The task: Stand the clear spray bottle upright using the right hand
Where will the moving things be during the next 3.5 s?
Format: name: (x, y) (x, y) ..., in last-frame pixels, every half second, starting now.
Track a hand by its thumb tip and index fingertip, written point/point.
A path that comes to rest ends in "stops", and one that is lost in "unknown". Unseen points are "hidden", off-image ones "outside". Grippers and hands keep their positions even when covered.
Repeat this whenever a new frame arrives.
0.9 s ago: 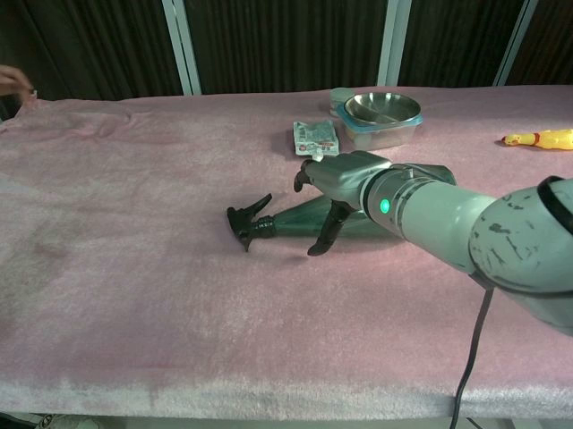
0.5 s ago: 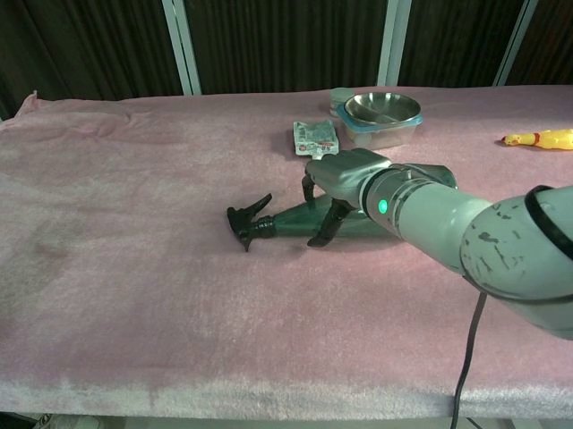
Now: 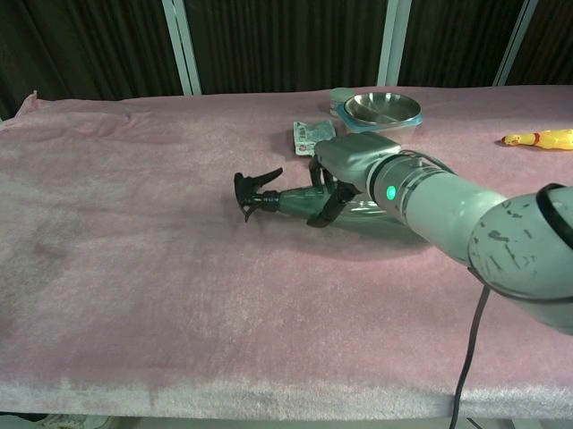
clear green spray bottle: (342, 207) (366, 154) (391, 127) (408, 139) (416, 145) (428, 146) stops
right robot hand: (310, 223)/(320, 192) (340, 136)/(353, 113) (372, 91)/(386, 72) (393, 109)/(405, 85) (398, 131)/(414, 78) (460, 157)/(472, 60) (542, 171)/(539, 60) outside

